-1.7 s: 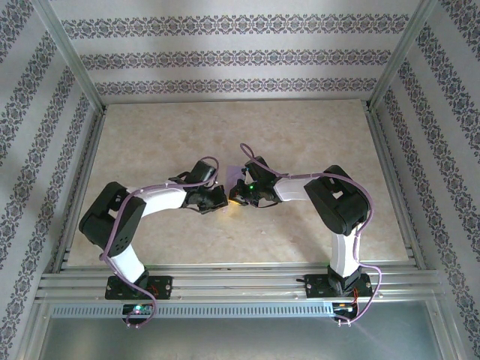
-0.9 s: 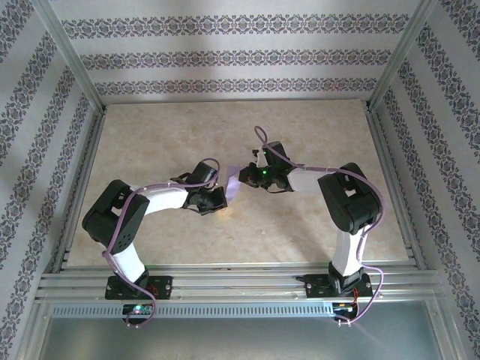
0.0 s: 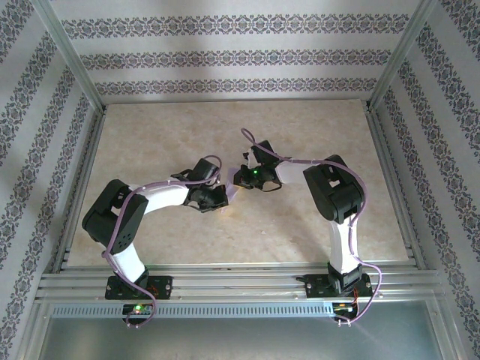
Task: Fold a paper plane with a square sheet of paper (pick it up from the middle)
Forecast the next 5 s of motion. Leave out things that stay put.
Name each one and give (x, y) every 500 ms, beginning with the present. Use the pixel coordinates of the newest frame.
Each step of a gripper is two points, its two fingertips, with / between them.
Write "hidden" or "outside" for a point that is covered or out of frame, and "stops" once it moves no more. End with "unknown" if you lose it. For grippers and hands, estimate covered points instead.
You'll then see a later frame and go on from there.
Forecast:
robot's left gripper: (226, 205)/(226, 205) (230, 201)/(230, 201) (229, 202)/(229, 202) (229, 202)/(229, 202) (228, 204)/(228, 204) (228, 204)/(228, 204) (228, 204)/(228, 204) (220, 216)/(220, 216) (199, 190)/(207, 186) (171, 197)/(193, 186) (166, 196)/(189, 188)
robot's right gripper: (234, 184)/(234, 184) (231, 187)/(232, 188) (242, 175)/(242, 176) (234, 189)/(235, 189) (245, 179)/(246, 179) (259, 167)/(259, 168) (235, 190)/(235, 190) (234, 189)/(235, 189) (232, 176)/(237, 178) (222, 183)/(237, 186) (228, 182)/(244, 186)

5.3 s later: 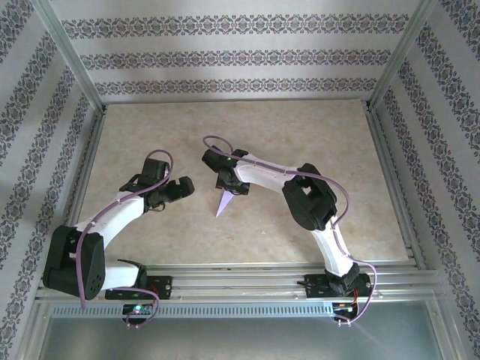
purple folded paper plane: (232, 189) (231, 191) (231, 185) (226, 177) (221, 180) (225, 183) (228, 187) stops
robot's left gripper: (166, 196)/(189, 188) (168, 197)/(190, 189) (168, 197)/(191, 188) (179, 187)/(198, 177) (200, 186)/(213, 177) (218, 187)/(227, 180) (214, 179)/(223, 173) (223, 186)/(232, 181) (221, 192)/(232, 186) stops
robot's right gripper: (227, 184)/(242, 188) (235, 187)/(243, 189) (241, 187)/(241, 187) (229, 171)/(229, 171) (232, 182)/(232, 182) (237, 185)/(237, 185) (237, 186)/(237, 186) (238, 186)/(238, 186) (238, 186)/(239, 186) (243, 189)/(244, 189) (243, 189)/(244, 189)

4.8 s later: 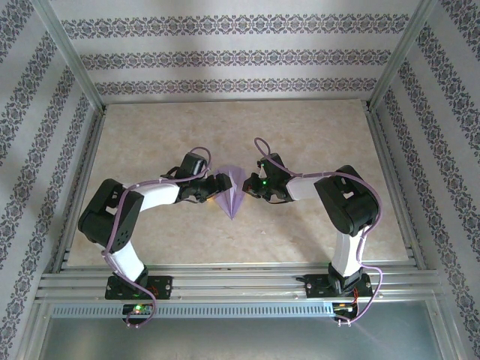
robot's left gripper: (216, 193)/(230, 186) (220, 197)/(235, 192) (219, 197)/(233, 192) (226, 198)/(237, 195) (231, 199)/(243, 197) (229, 204)/(241, 204) (227, 203)/(237, 203) (228, 203)/(240, 202) (230, 203)/(236, 202) (227, 199)/(227, 199) (217, 198)/(218, 198)
robot's right gripper: (243, 189)/(244, 189) (243, 189)/(244, 189) (243, 189)/(244, 189) (243, 189)/(243, 189) (243, 189)/(243, 189) (242, 189)/(243, 190) (242, 184)/(247, 187) (243, 185)/(248, 188) (244, 188)/(247, 190) (246, 181)/(252, 184) (254, 181)/(260, 185)

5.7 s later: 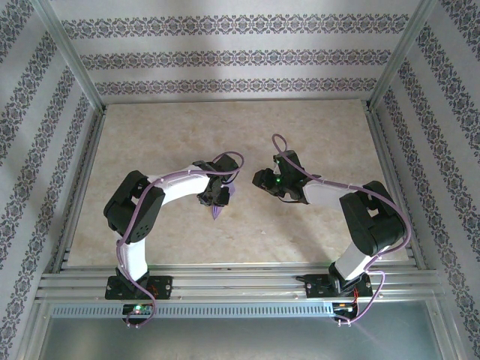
purple folded paper plane: (222, 193) (222, 193) (227, 170) (232, 153) (233, 149) (235, 145) (232, 143) stops
robot's left gripper: (215, 202)/(219, 203) (215, 202)/(219, 203) (219, 183)/(220, 183) (230, 154)/(232, 154) (225, 155)/(231, 155) (223, 156)/(232, 155) (222, 152)/(235, 151) (207, 140)/(224, 137) (129, 172)/(156, 162) (118, 182)/(144, 173) (136, 172)/(161, 169)
robot's right gripper: (255, 181)/(261, 184) (255, 180)/(261, 184) (258, 177)/(266, 182) (266, 177)/(281, 183) (271, 177)/(286, 183) (271, 177)/(286, 183) (272, 176)/(287, 183) (276, 171)/(295, 178) (319, 157)/(346, 166) (322, 166)/(349, 172) (313, 166)/(338, 168)

